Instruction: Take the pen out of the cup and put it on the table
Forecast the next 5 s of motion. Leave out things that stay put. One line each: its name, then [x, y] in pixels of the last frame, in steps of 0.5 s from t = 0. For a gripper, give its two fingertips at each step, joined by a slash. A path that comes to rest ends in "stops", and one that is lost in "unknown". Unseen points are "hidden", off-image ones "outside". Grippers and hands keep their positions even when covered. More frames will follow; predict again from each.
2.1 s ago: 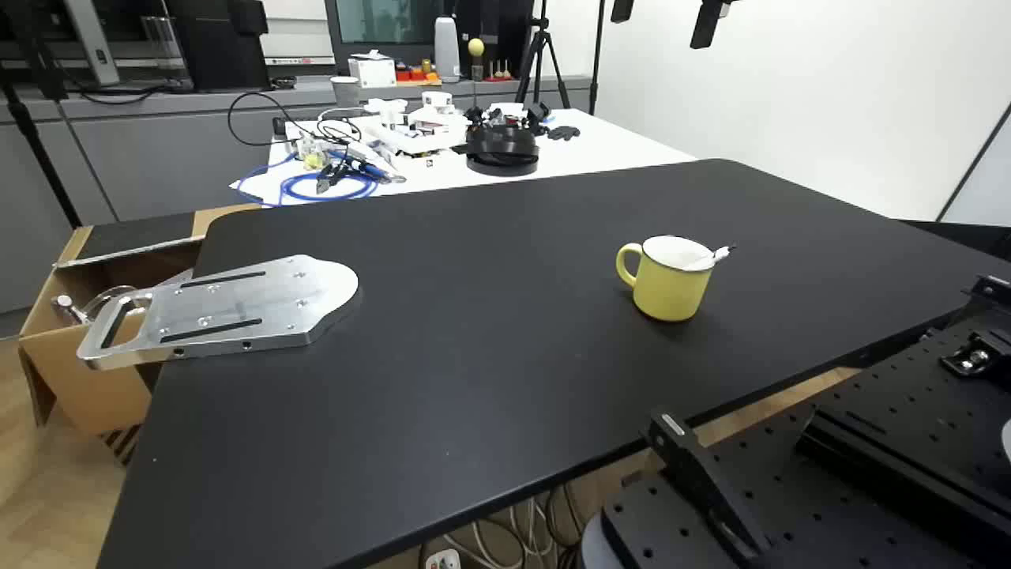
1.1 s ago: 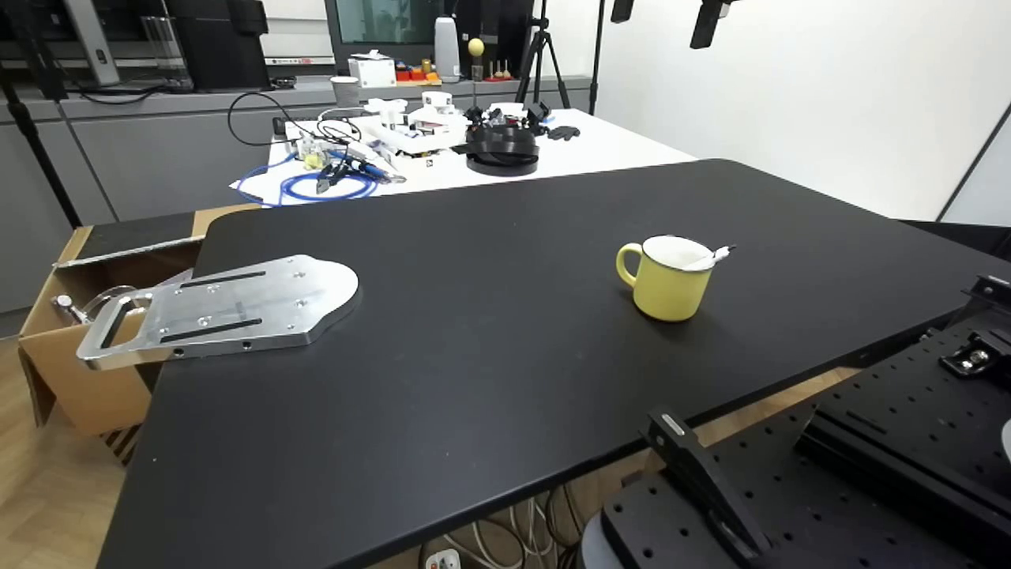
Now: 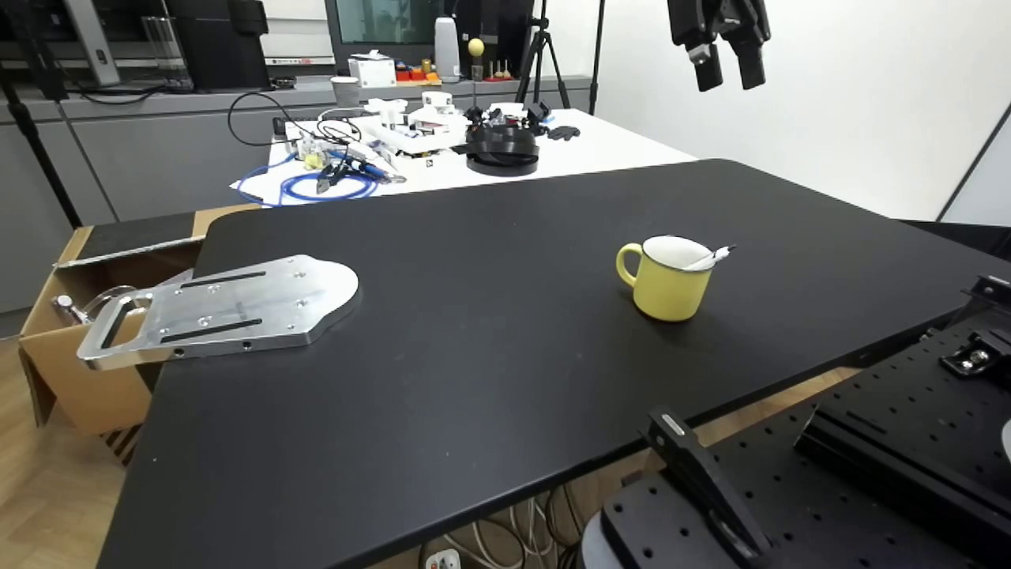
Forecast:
gripper: [750, 87]/[712, 88] [753, 118]/[731, 115] [761, 155]/[748, 154] [770, 182]/[762, 182] [758, 194]/[754, 192] [737, 202]/[733, 201] [737, 202]/[733, 201] [737, 204]/[733, 203] [740, 218]/[738, 218] [743, 241]/[744, 242] [739, 251]/[739, 253]

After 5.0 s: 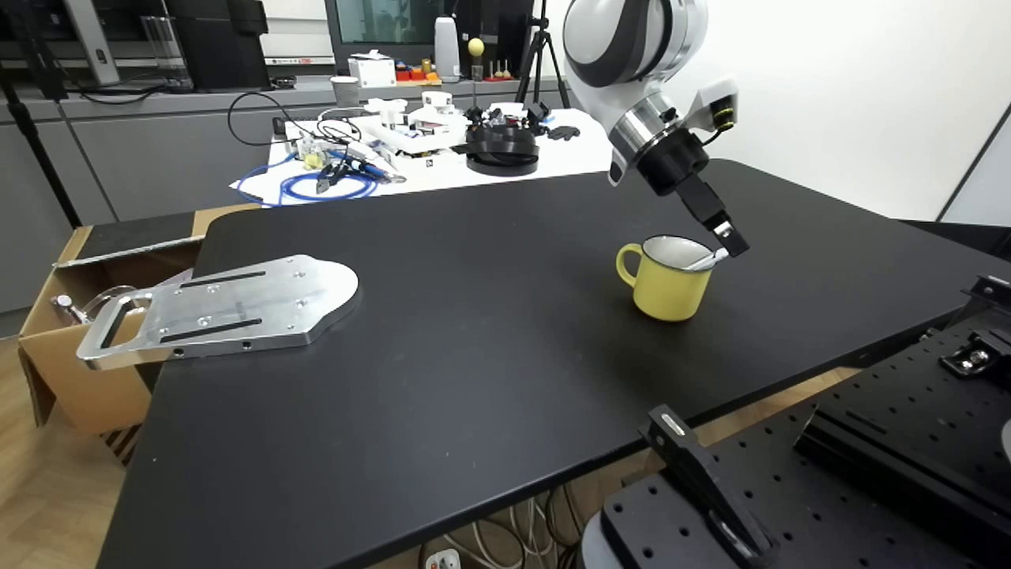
white and black pen: [692, 267] [692, 267] [692, 267] [692, 267] [696, 256] [703, 217] [699, 176] [659, 174] [640, 196] [634, 212] [635, 233]
gripper: [739, 251]/[739, 253] [732, 256]/[733, 259] [732, 262]/[733, 264] [733, 263]/[733, 264] [744, 244]/[744, 244] [758, 195]/[759, 193] [759, 148]/[760, 145] [704, 170]/[703, 170] [675, 208]/[672, 210] [661, 226]/[657, 228] [664, 234]/[651, 242]

